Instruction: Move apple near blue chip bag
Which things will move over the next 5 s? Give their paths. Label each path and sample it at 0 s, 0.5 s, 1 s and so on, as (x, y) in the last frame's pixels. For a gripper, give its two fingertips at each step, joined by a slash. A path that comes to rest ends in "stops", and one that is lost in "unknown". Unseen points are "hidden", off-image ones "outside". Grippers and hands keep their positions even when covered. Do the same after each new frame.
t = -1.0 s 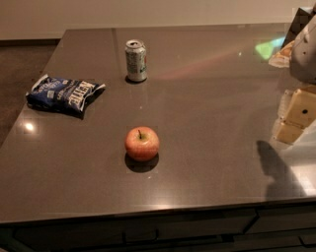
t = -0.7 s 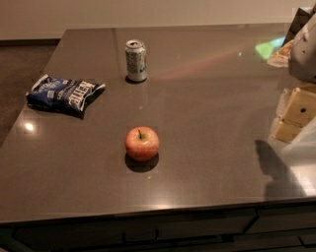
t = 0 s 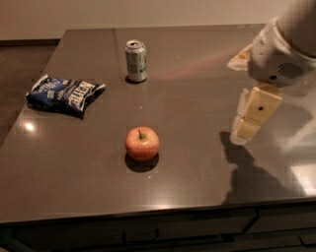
red apple: (142, 144) (142, 144) (142, 144) (142, 144) (142, 144) (142, 143) (139, 137) (129, 126) (111, 108) (102, 108) (103, 109)
robot gripper: (236, 141)/(230, 65) (197, 156)/(190, 82) (175, 166)/(168, 94) (160, 171)/(155, 100) (146, 177)/(141, 107) (141, 166)/(140, 120) (138, 155)/(137, 120) (127, 143)/(128, 109) (108, 122)/(112, 93) (99, 121)/(103, 93) (100, 121)/(104, 94)

